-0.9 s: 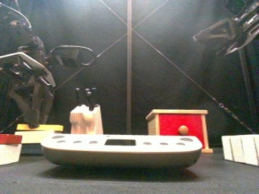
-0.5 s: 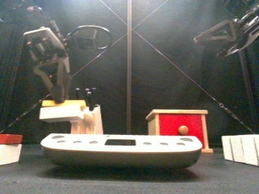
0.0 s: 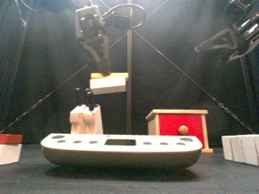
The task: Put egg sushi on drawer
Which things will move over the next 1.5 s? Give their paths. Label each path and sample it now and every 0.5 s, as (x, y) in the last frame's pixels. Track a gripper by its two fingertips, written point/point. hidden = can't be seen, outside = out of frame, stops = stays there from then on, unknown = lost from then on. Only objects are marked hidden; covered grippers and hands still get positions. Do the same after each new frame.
yellow and white egg sushi: (109, 83) (144, 92) (156, 103) (160, 109)
robot's left gripper: (108, 74)/(106, 66) (137, 84)/(141, 79) (152, 94)/(158, 92) (153, 99)/(159, 97)

